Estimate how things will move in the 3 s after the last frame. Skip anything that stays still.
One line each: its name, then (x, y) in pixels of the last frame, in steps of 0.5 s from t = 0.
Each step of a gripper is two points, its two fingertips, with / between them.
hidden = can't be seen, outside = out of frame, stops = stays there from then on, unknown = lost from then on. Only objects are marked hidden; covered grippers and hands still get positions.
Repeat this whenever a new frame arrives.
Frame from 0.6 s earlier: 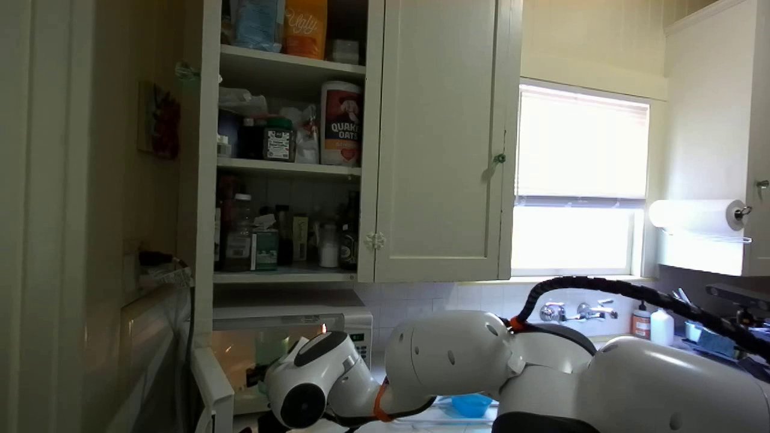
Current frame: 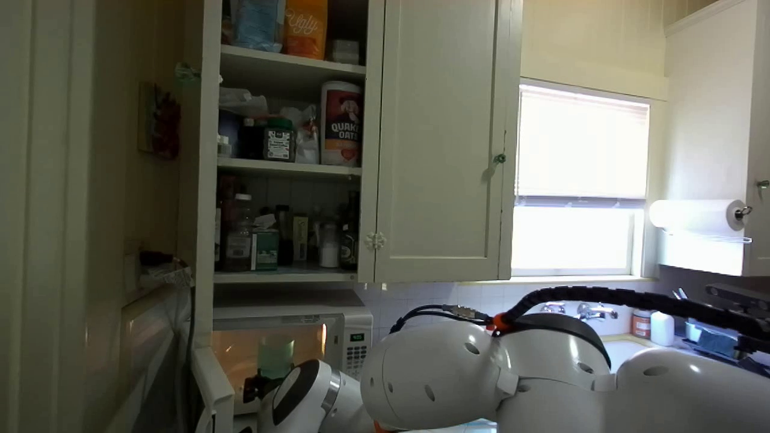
translucent green plastic cup: (276, 362) hidden hidden hidden (354, 408) (336, 414) (321, 420)
gripper: (289, 367)/(259, 372) (308, 351)/(278, 356) (326, 349)/(295, 355) (331, 362)/(291, 368) (348, 407)/(308, 411) outside outside

